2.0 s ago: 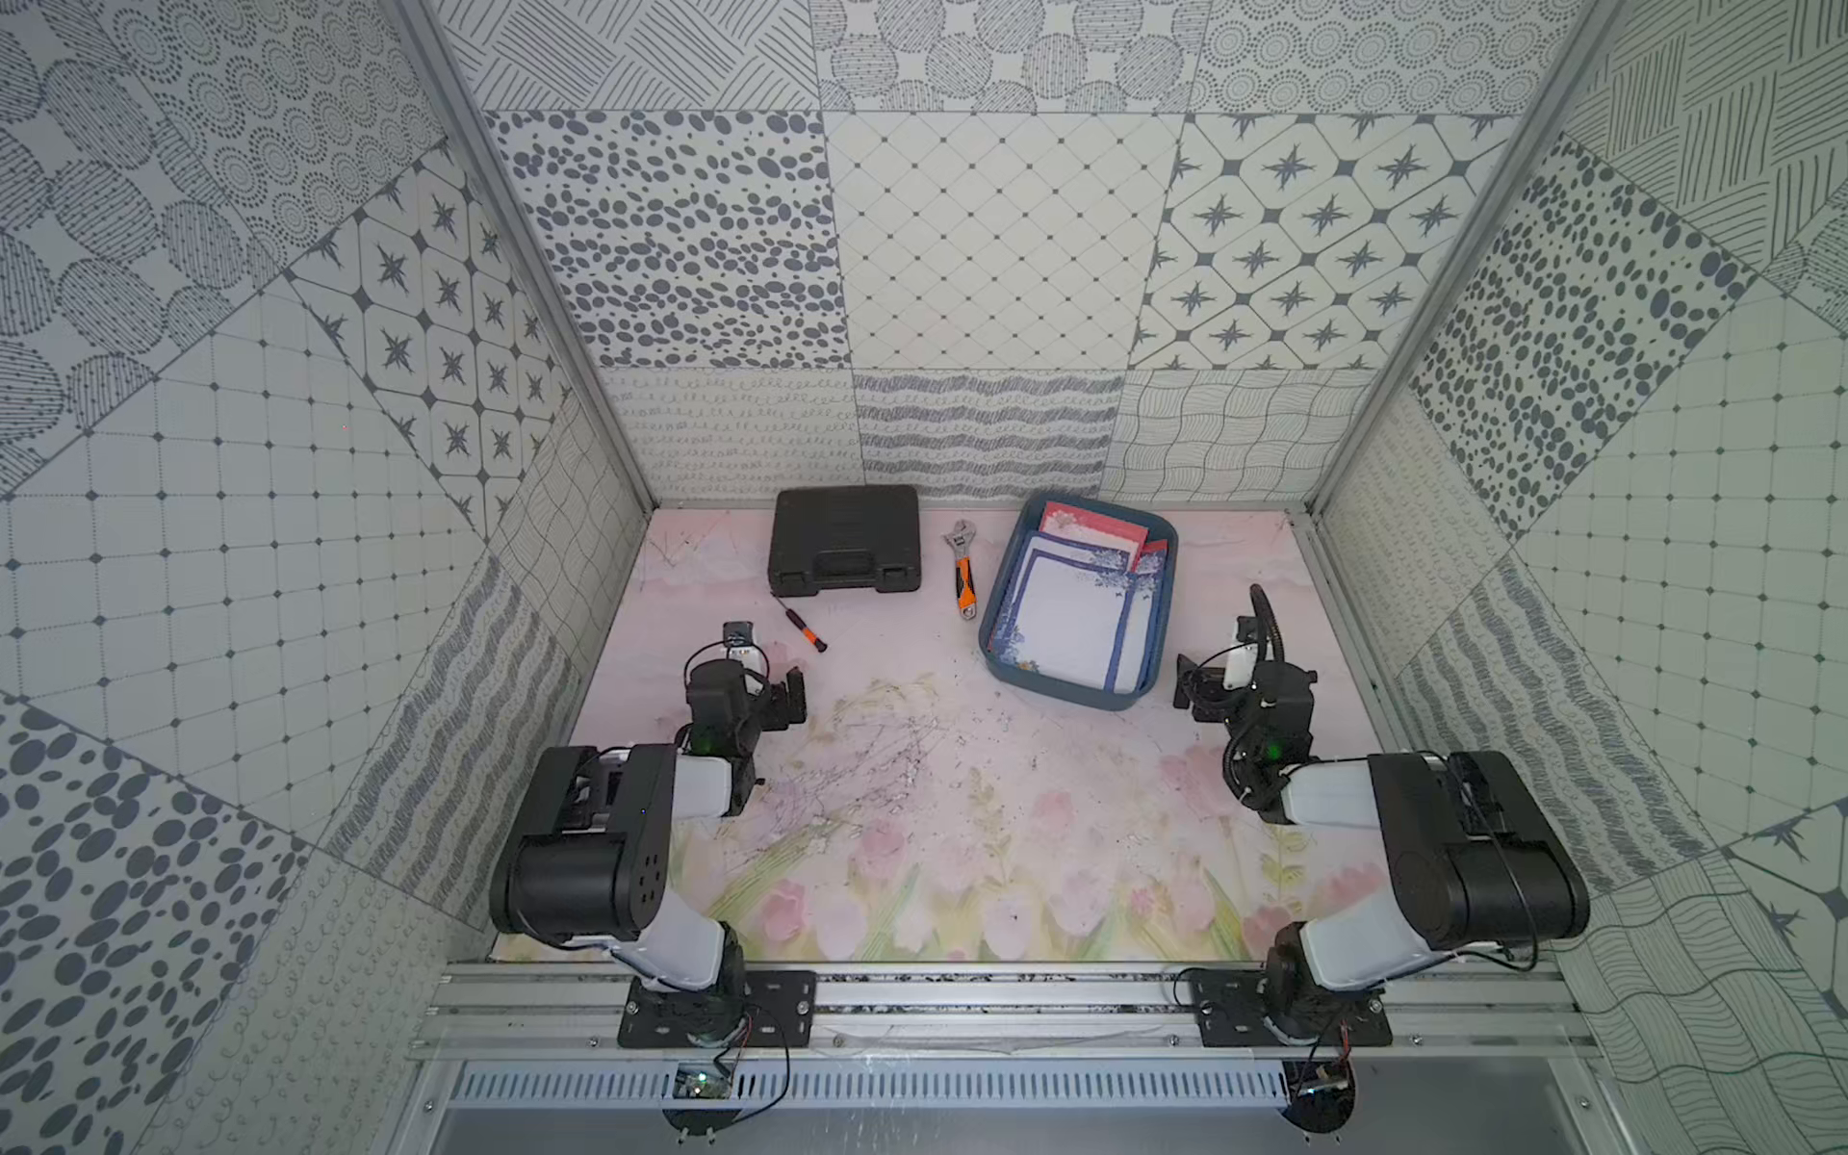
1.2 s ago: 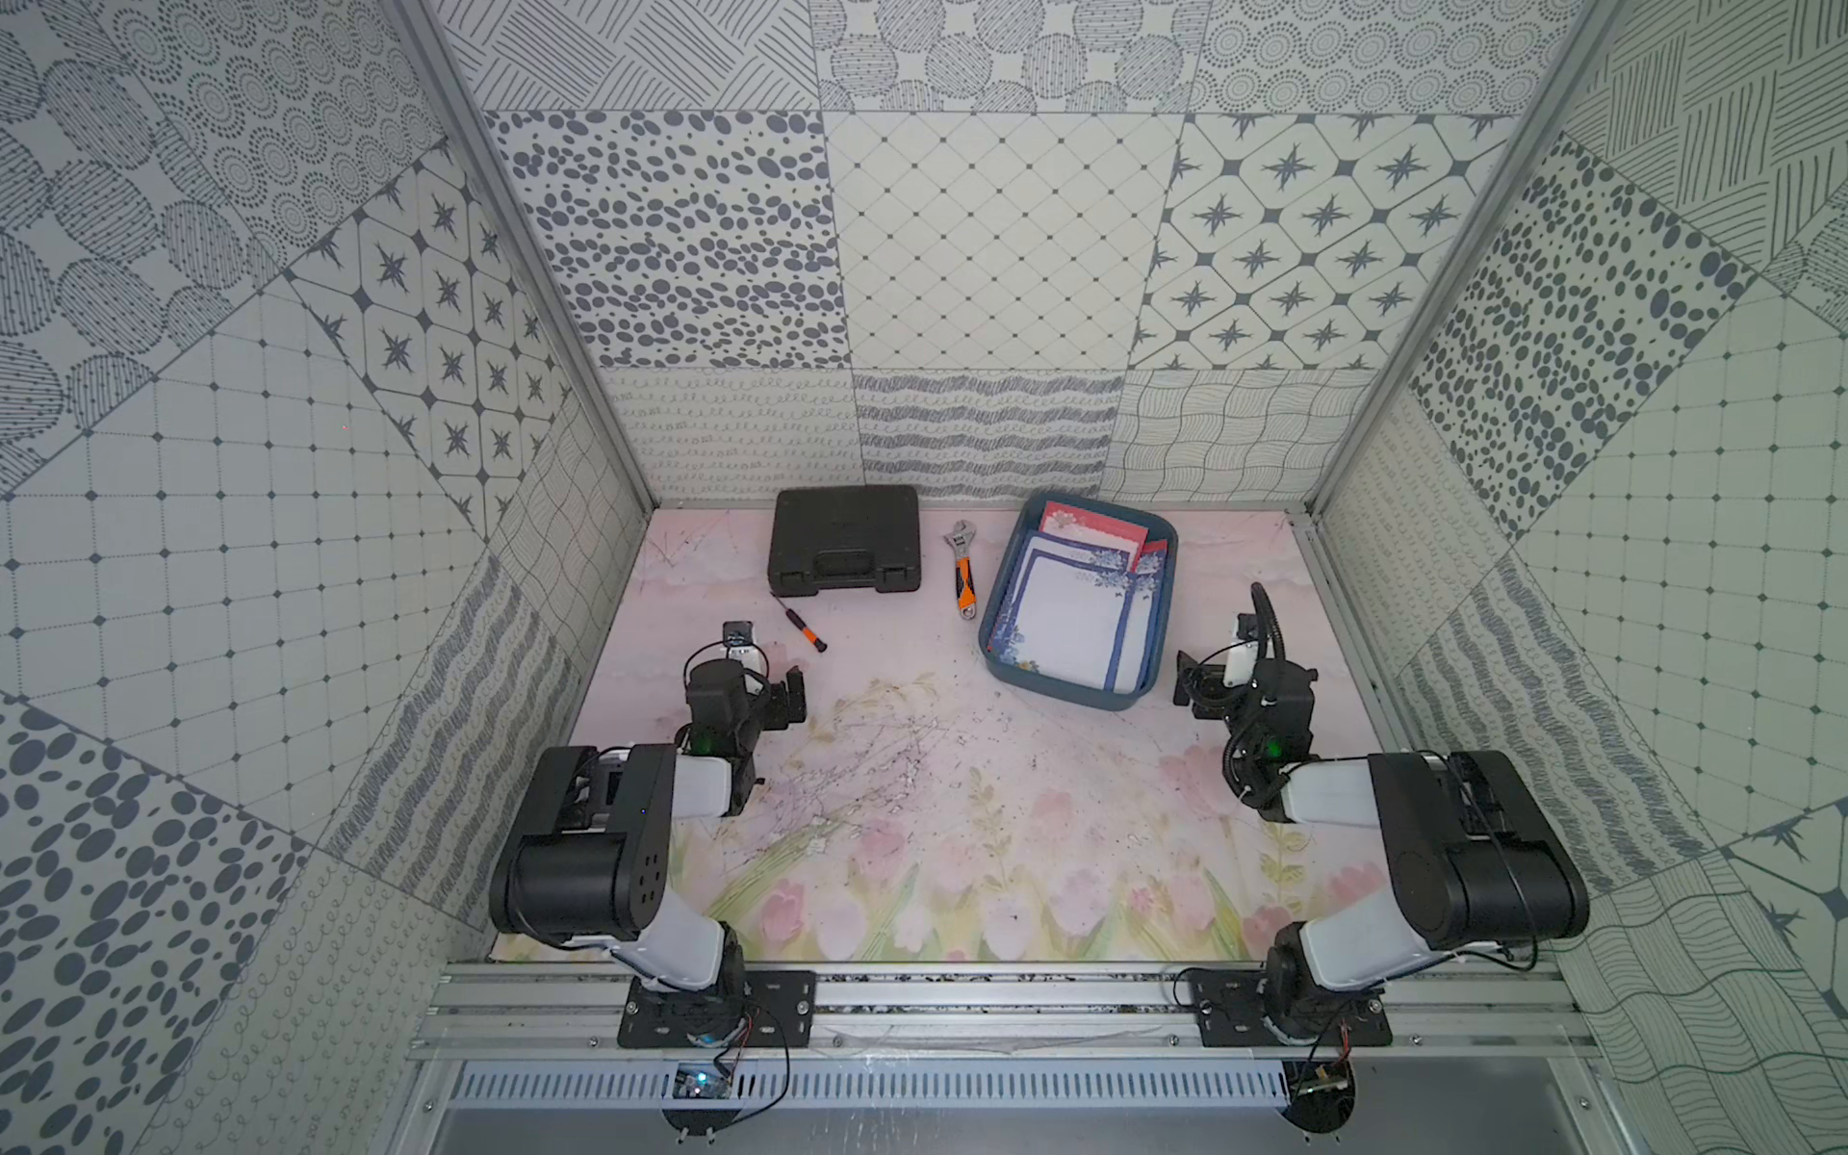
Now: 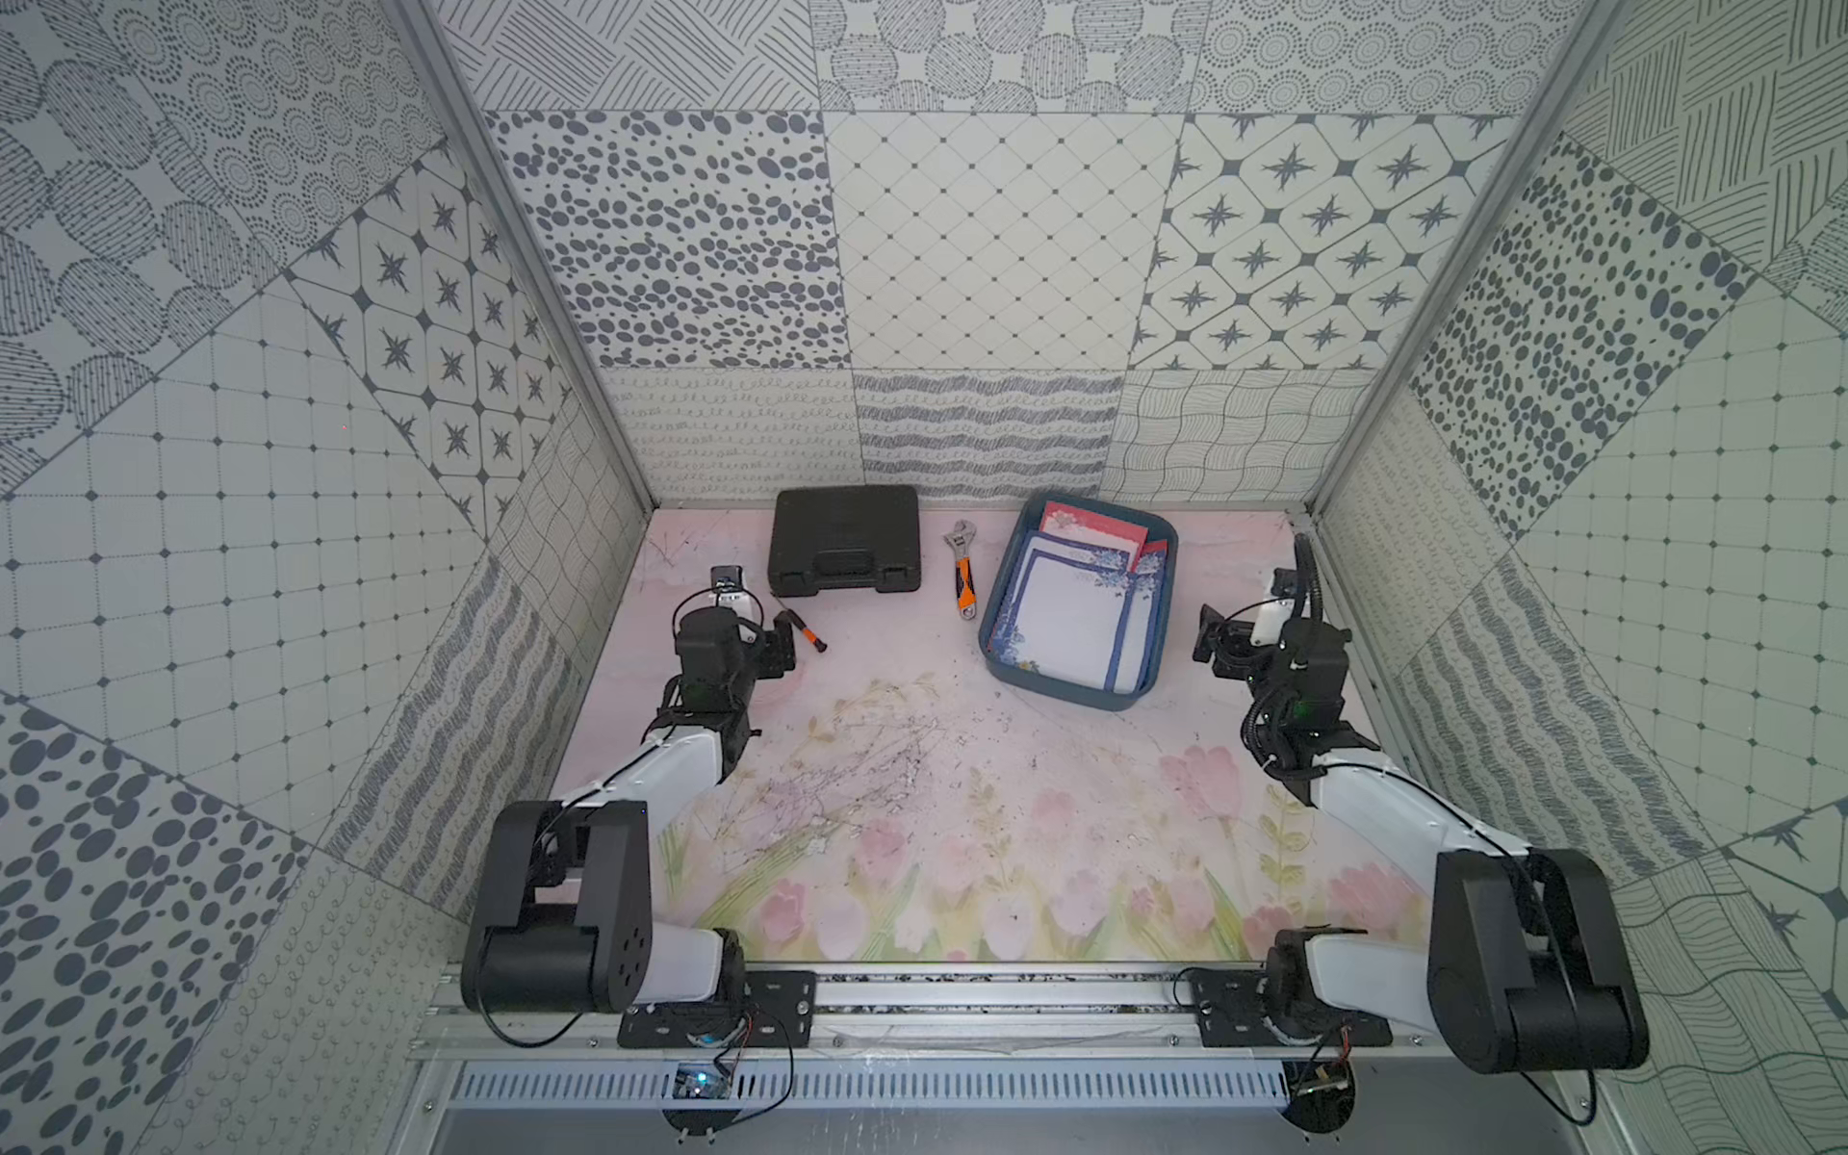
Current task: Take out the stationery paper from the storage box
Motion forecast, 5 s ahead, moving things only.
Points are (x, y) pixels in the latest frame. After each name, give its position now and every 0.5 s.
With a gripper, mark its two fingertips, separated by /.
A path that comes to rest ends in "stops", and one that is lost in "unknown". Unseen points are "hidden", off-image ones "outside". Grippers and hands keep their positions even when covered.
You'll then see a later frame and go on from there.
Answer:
blue storage box: (1080, 598) (1080, 598) (1080, 598) (1080, 598) (1081, 607) (1082, 631) (1098, 658) (1124, 685) (1149, 713) stops
blue-bordered floral stationery paper: (1068, 615) (1068, 615) (1068, 615) (1068, 615) (1068, 625) (1068, 649) (1082, 677) (1106, 708) (1129, 739) stops
robot's left gripper: (723, 621)/(782, 617) (734, 595)/(786, 592) (744, 635)/(795, 643) (744, 652)/(795, 661) (752, 651)/(802, 659) (750, 657)/(802, 665) (754, 657)/(804, 662) (788, 661)/(832, 659) (884, 670)/(924, 671) stops
robot's right gripper: (1204, 607)/(1276, 616) (1148, 610)/(1202, 615) (1087, 640)/(1105, 640) (1076, 663)/(1097, 663) (1077, 680)/(1097, 679) (1098, 730)/(1118, 729) (1135, 769)/(1158, 769) (1174, 789)/(1209, 795) (1208, 801)/(1243, 812) (1133, 775)/(1159, 780) (1142, 820)/(1170, 827)

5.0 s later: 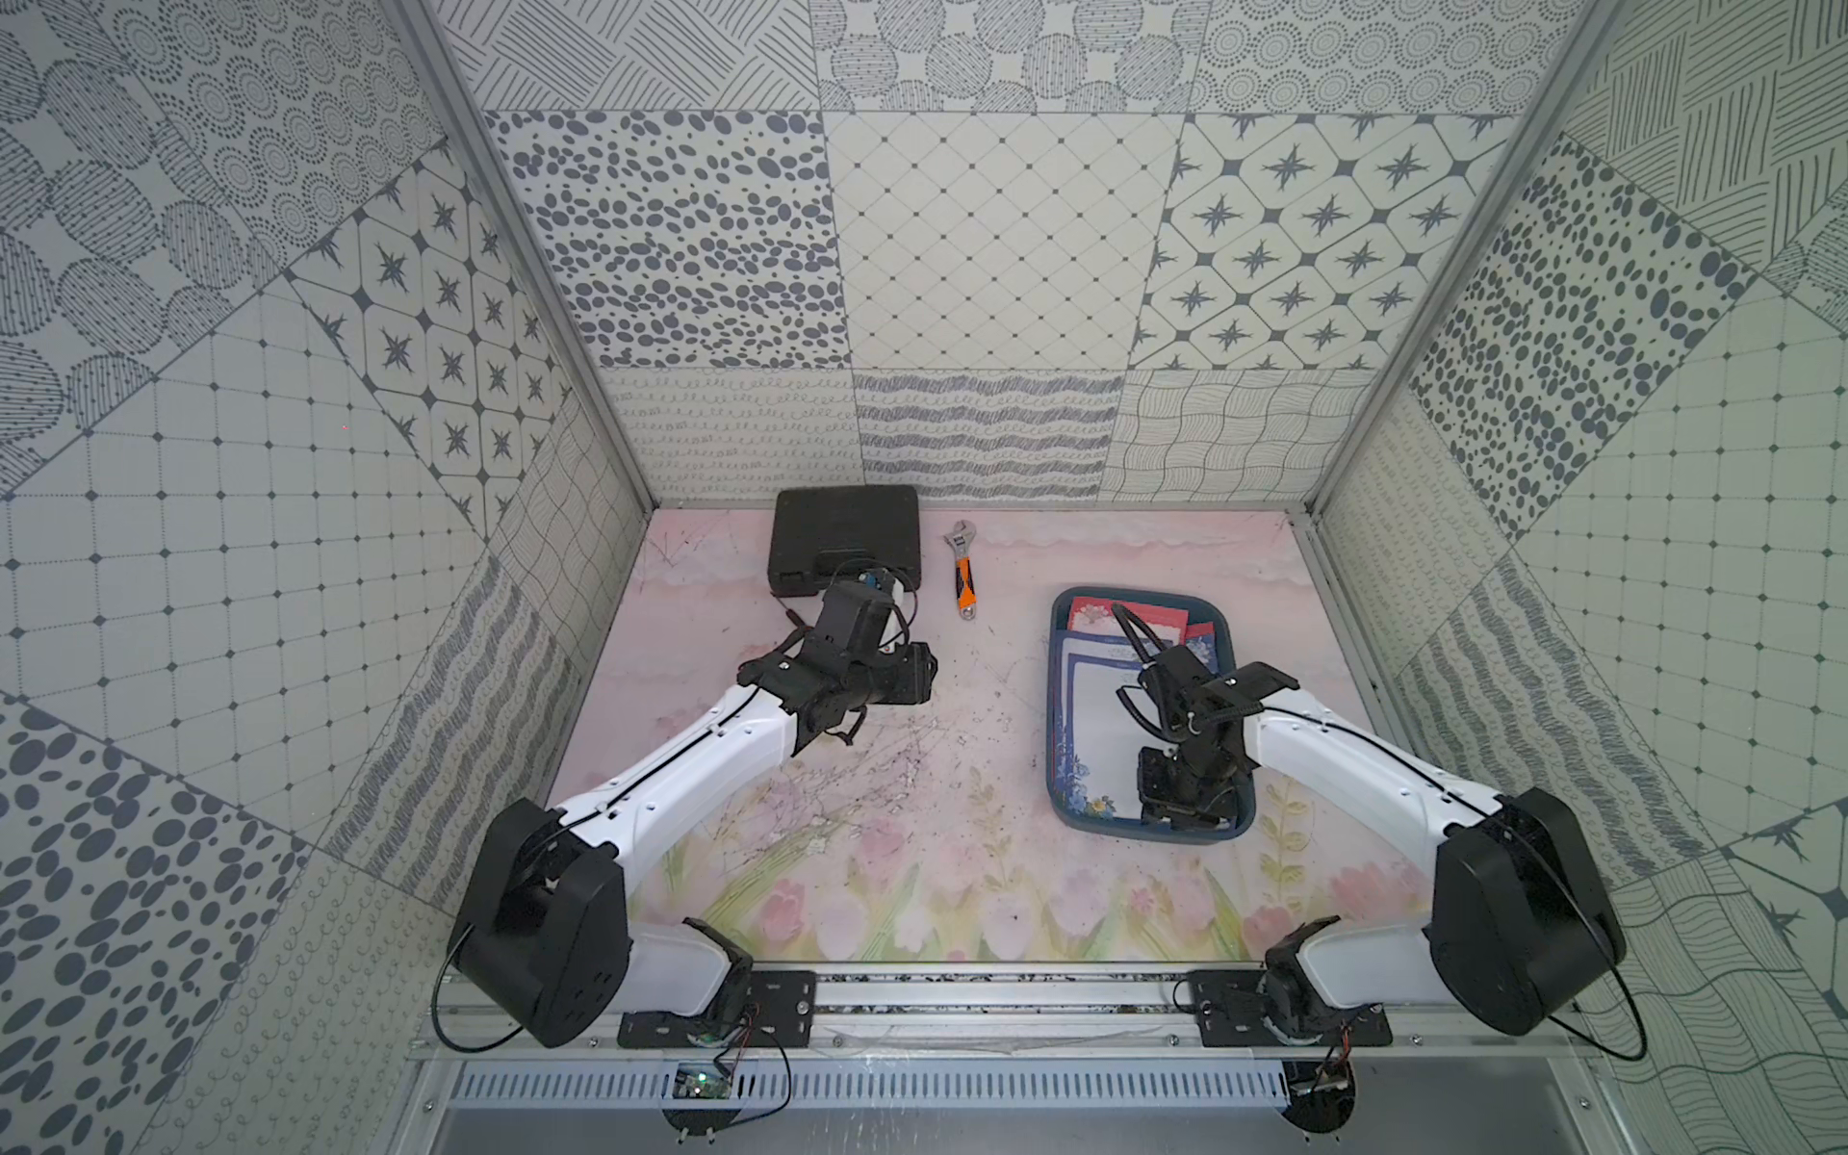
blue storage box: (1149, 713) (1158, 745) stops
blue-bordered floral stationery paper: (1129, 739) (1138, 771) stops
robot's left gripper: (893, 665)/(934, 665) (893, 672)/(933, 672) (896, 680)/(934, 679) (959, 700)/(991, 702) (1014, 721)/(1038, 722) (1027, 730)/(1047, 731) (1033, 728)/(1052, 728) (1040, 728)/(1059, 728) stops
robot's right gripper: (1142, 820)/(1170, 827) (1164, 859)/(1196, 867) (1170, 848)/(1204, 857) (1166, 758)/(1198, 769) (1178, 765)/(1209, 775) (1180, 778)/(1211, 787) (1177, 787)/(1208, 798) stops

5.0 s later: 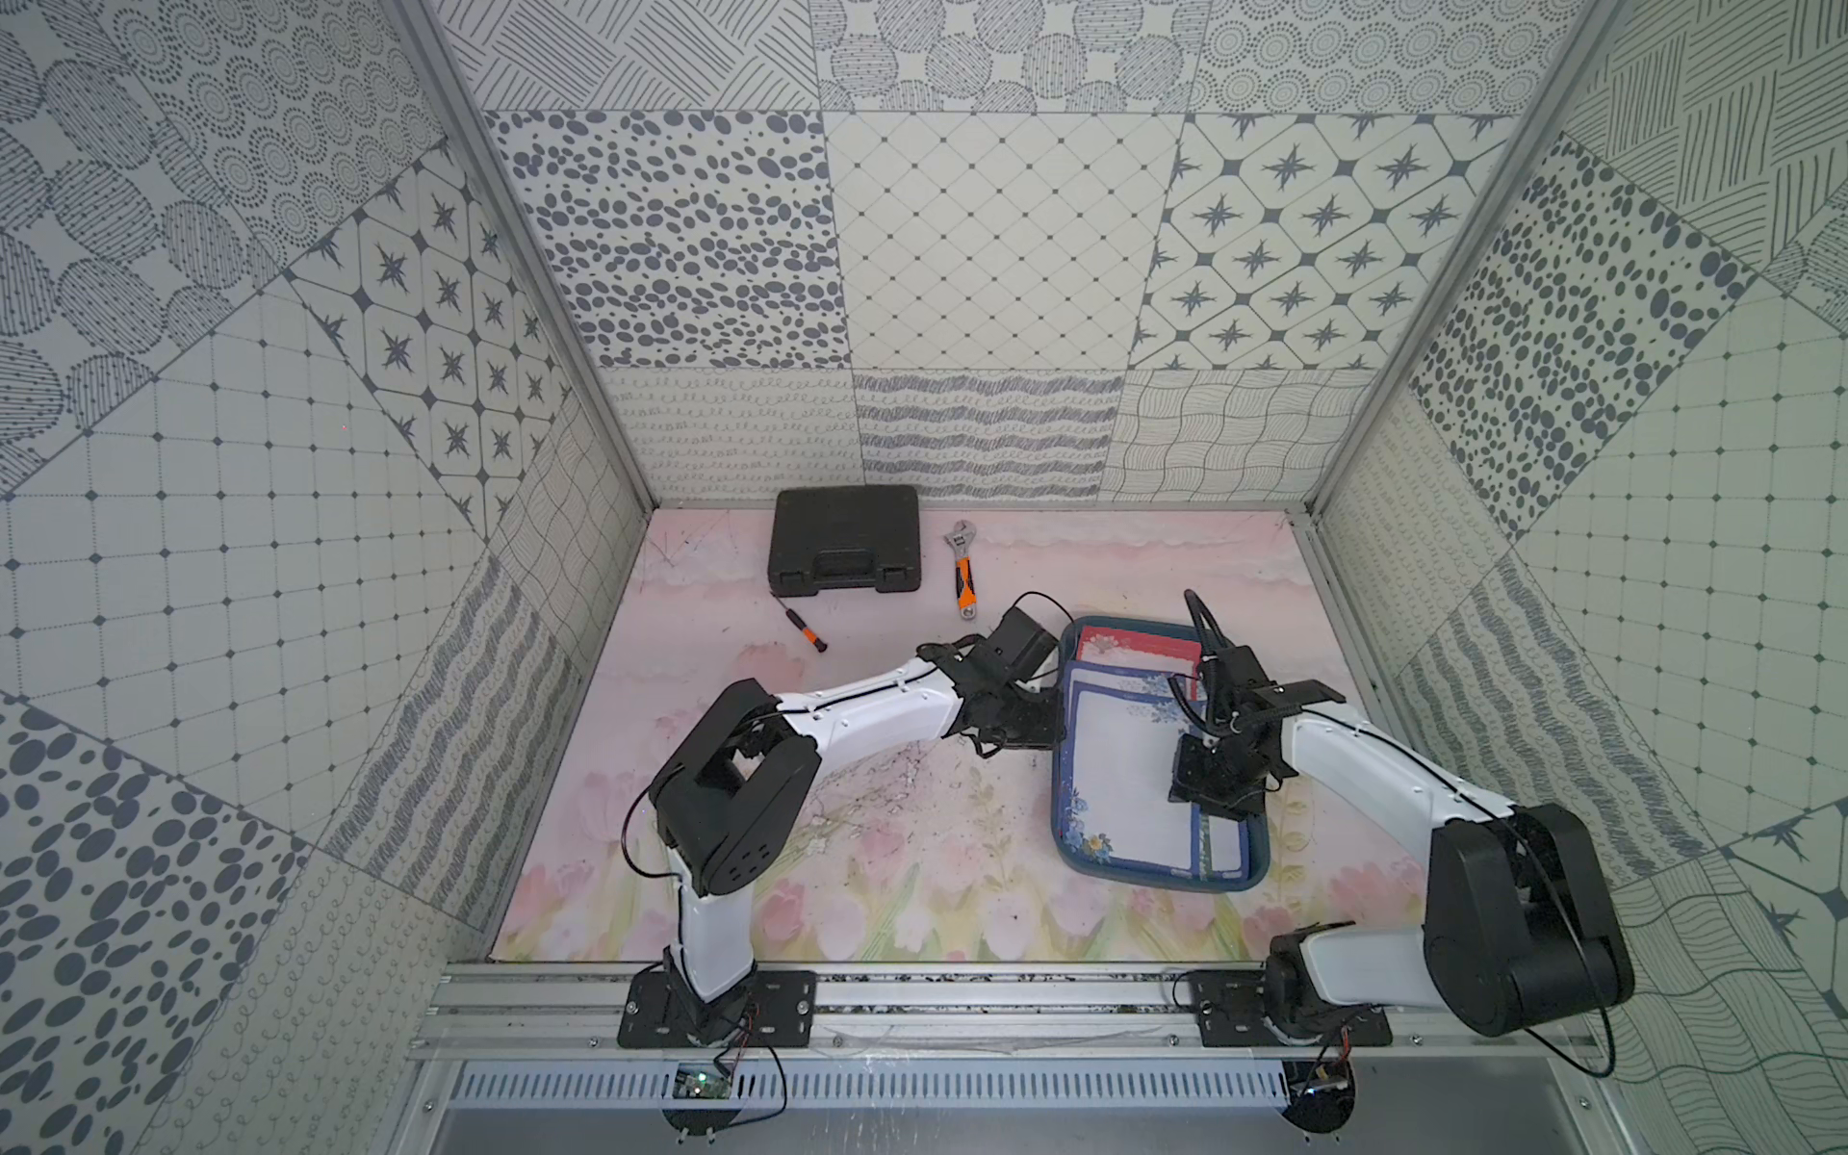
blue-bordered floral stationery paper: (1135, 780) (1132, 777) (1123, 777) (1118, 775) (1113, 774) (1115, 771) (1118, 771) (1125, 765) (1146, 736) (1168, 707) (1138, 658)
robot's left gripper: (1049, 736)/(1066, 736) (1057, 735)/(1073, 735) (1059, 739)/(1071, 740) (1062, 740)/(1069, 740) (1064, 740)/(1069, 740) (1066, 741)/(1071, 741) (1067, 744)/(1073, 744) (1059, 734)/(1093, 734) (1051, 688)/(1086, 693) (1023, 647)/(1056, 664) (991, 636)/(1019, 666)
robot's right gripper: (1169, 797)/(1199, 809) (1163, 792)/(1191, 804) (1148, 788)/(1174, 800) (1144, 790)/(1169, 804) (1135, 786)/(1156, 800) (1131, 767)/(1148, 781) (1132, 772)/(1147, 784) (1157, 767)/(1158, 768) (1193, 734)/(1195, 735) (1197, 681)/(1200, 682) (1162, 685)/(1163, 684)

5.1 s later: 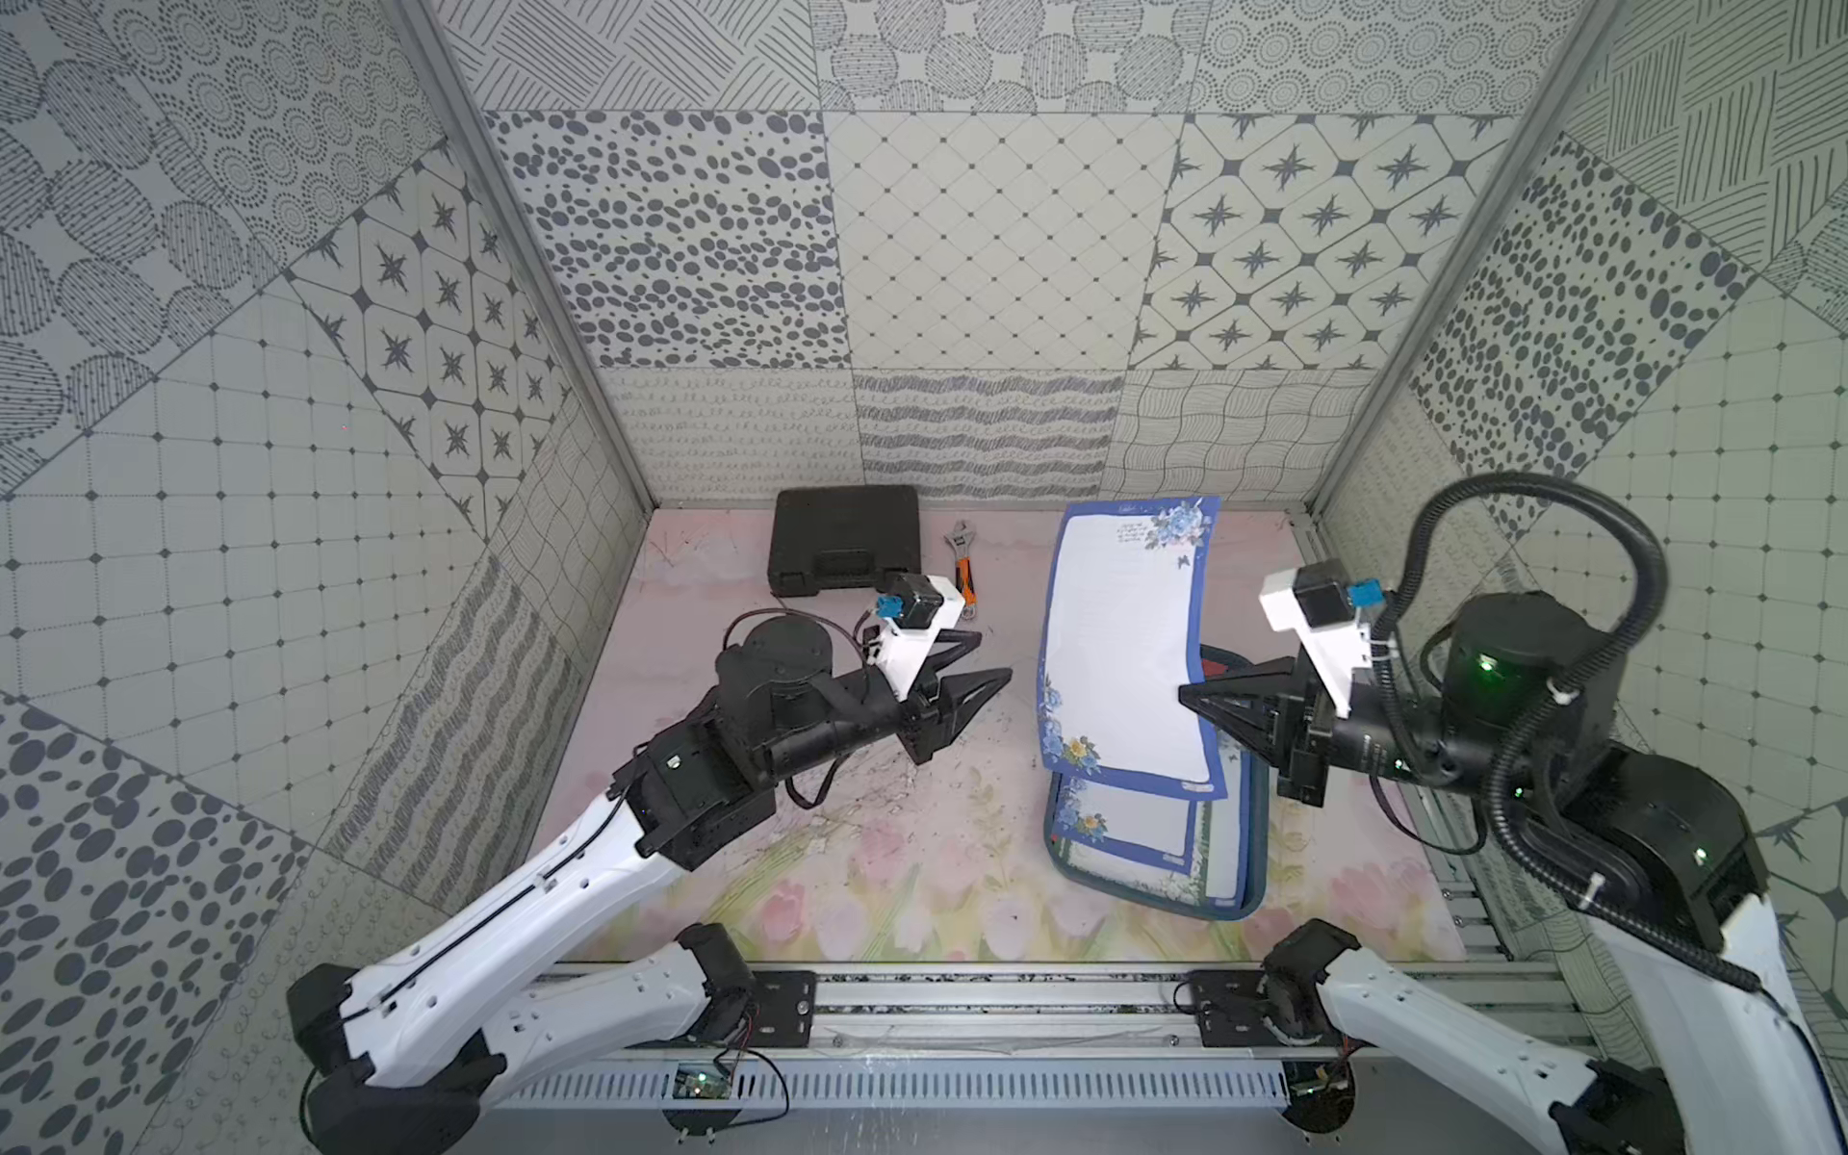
blue-bordered floral stationery paper: (1129, 647) (1120, 624) (1135, 632) (1149, 642) (1132, 632) (1146, 658) (1186, 692) (1181, 700) (1170, 693) (1119, 694) (1092, 696)
robot's left gripper: (981, 638)/(1008, 671) (953, 650)/(976, 699) (967, 659)/(982, 717) (960, 664)/(974, 741) (932, 652)/(953, 757) (947, 648)/(969, 753) (942, 666)/(963, 770) (985, 670)/(1001, 762) (987, 714)/(981, 827) (1021, 721)/(1011, 810) (1040, 721)/(1036, 758)
robot's right gripper: (1177, 694)/(1178, 692) (1194, 707)/(1194, 704) (1205, 727)/(1205, 724) (1229, 743)/(1228, 738) (1213, 733)/(1212, 729) (1225, 763)/(1223, 759) (1270, 796)/(1268, 791) (1270, 812)/(1268, 807) (1263, 800)/(1262, 796) (1216, 776)/(1215, 772) (1187, 762)/(1187, 758)

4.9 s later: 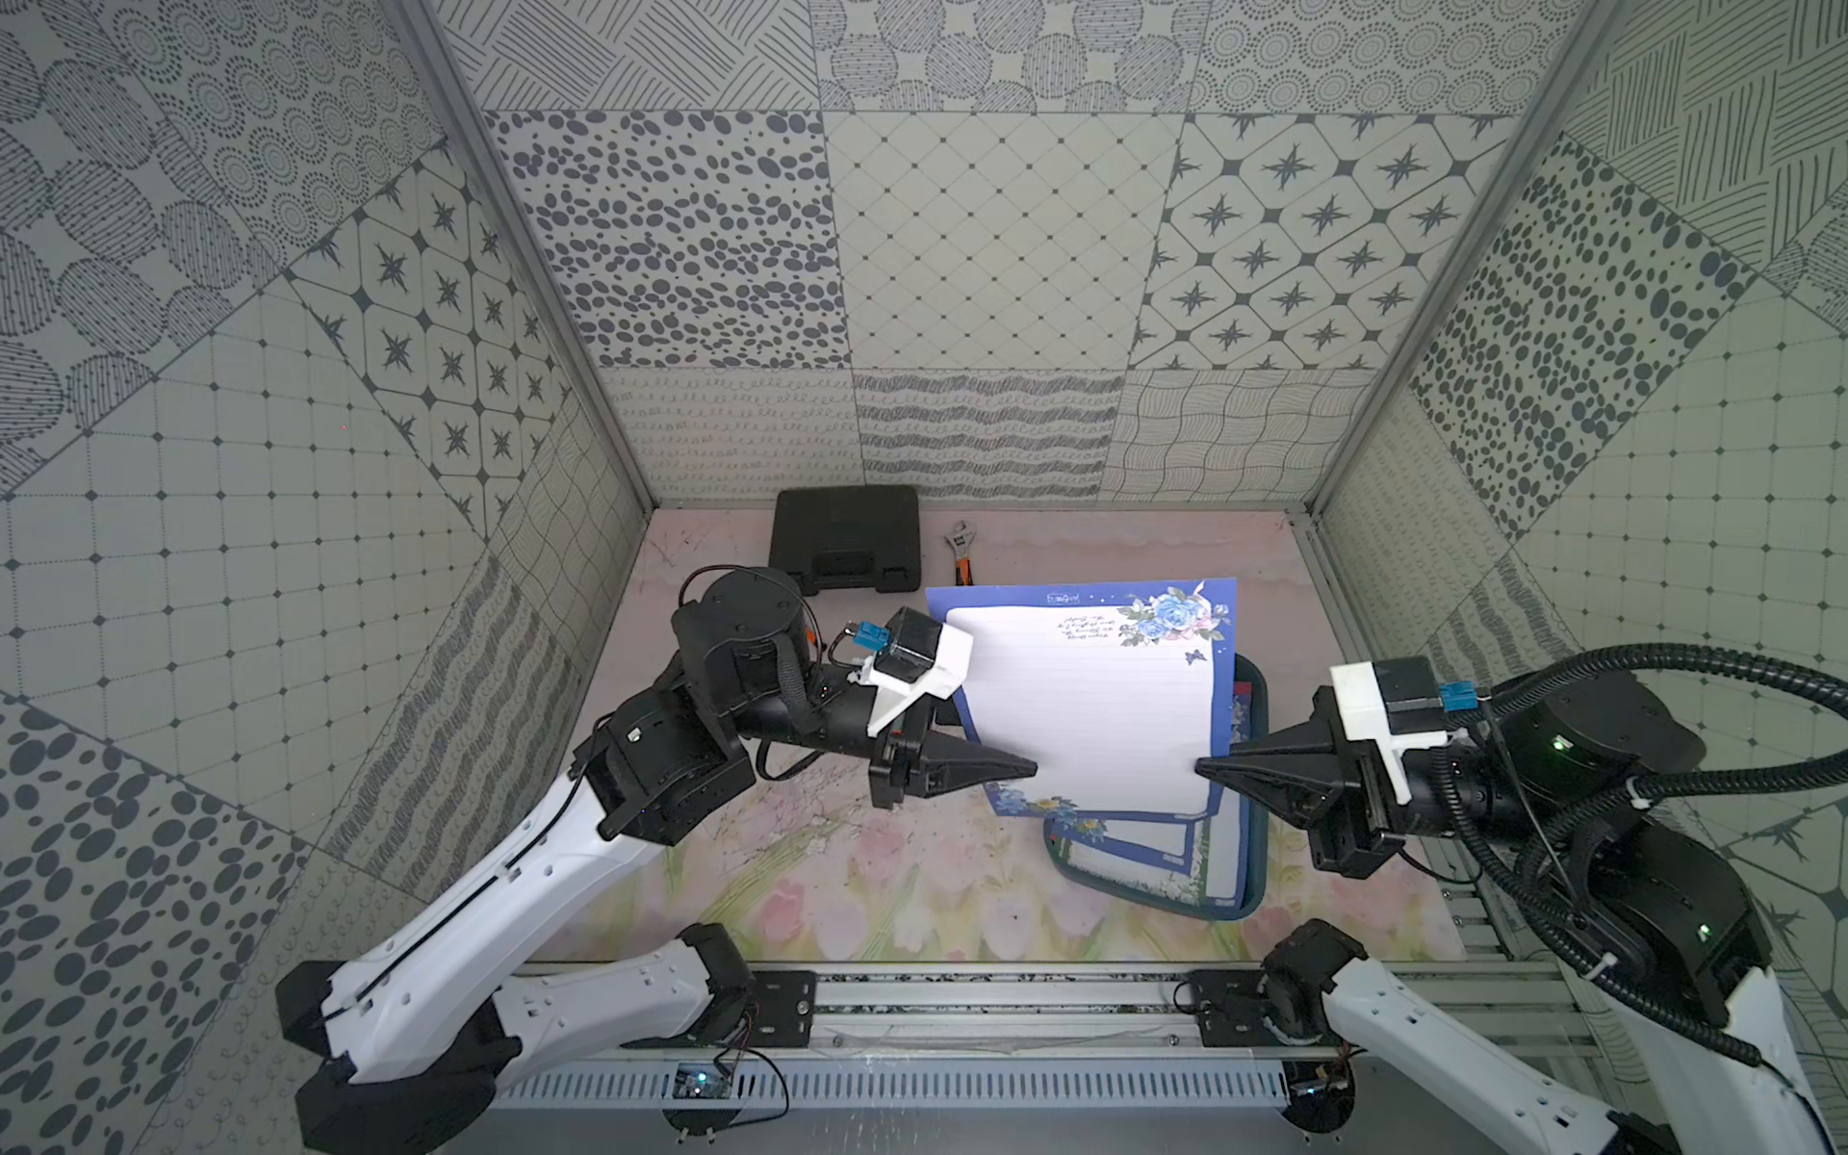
blue-bordered floral stationery paper: (1091, 699) (1095, 684) (1091, 681) (1132, 684) (1152, 687) (1158, 731) (1152, 722) (1126, 742) (1105, 718) (1087, 678) (1063, 624)
robot's left gripper: (1040, 722)/(1036, 764) (1043, 716)/(1039, 749) (1043, 711)/(1041, 737) (1057, 668)/(1059, 707) (1082, 662)/(1086, 692) (1046, 656)/(1052, 735) (1071, 706)/(1069, 733) (1052, 735)/(1051, 743) (1036, 746)/(1036, 747) (1014, 719)/(1014, 720) (984, 667)/(984, 667)
robot's right gripper: (1191, 761)/(1191, 758) (1187, 751)/(1187, 747) (1183, 747)/(1183, 743) (1201, 779)/(1200, 775) (1198, 785)/(1198, 781) (1229, 819)/(1228, 814) (1214, 790)/(1213, 786) (1192, 762)/(1191, 758) (1174, 732)/(1175, 719) (1142, 718)/(1146, 681) (1136, 714)/(1161, 618)

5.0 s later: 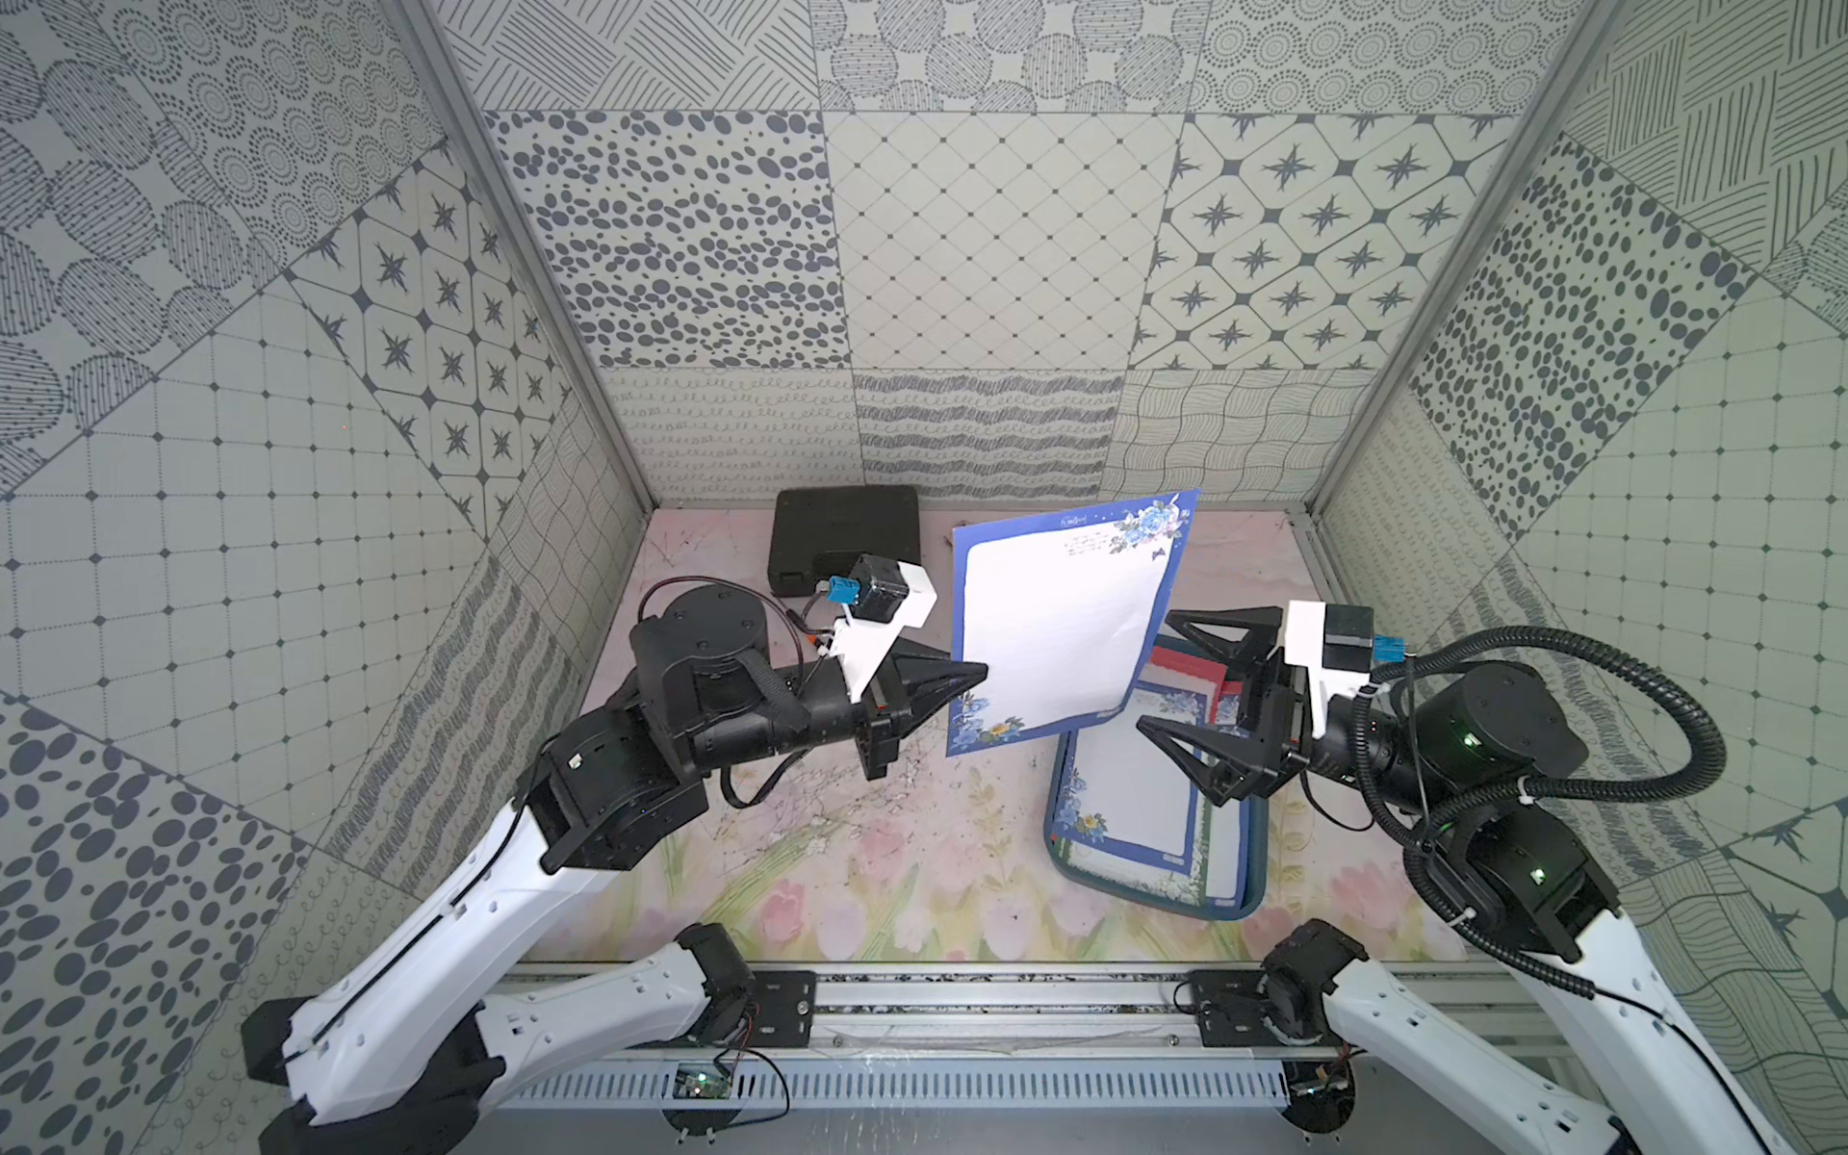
blue-bordered floral stationery paper: (1063, 624) (985, 645) (913, 676) (896, 701) (895, 722) (886, 732) (875, 738) (881, 756) (887, 775) stops
robot's left gripper: (984, 667)/(984, 668) (944, 658)/(944, 658) (900, 678)/(900, 678) (875, 695)/(875, 695) (867, 709)/(868, 709) (858, 718)/(858, 718) (832, 731)/(832, 731) (830, 767)/(831, 767) (808, 766)/(840, 759) (784, 749)/(822, 739) (764, 684)/(804, 675)
robot's right gripper: (1136, 714)/(1161, 618) (1122, 696)/(1157, 609) (1146, 708)/(1181, 625) (1145, 688)/(1185, 625) (1137, 687)/(1185, 647) (1128, 679)/(1176, 645) (1121, 670)/(1172, 635) (1130, 670)/(1186, 637) (1137, 691)/(1196, 657) (1136, 693)/(1199, 660) (1150, 692)/(1211, 667)

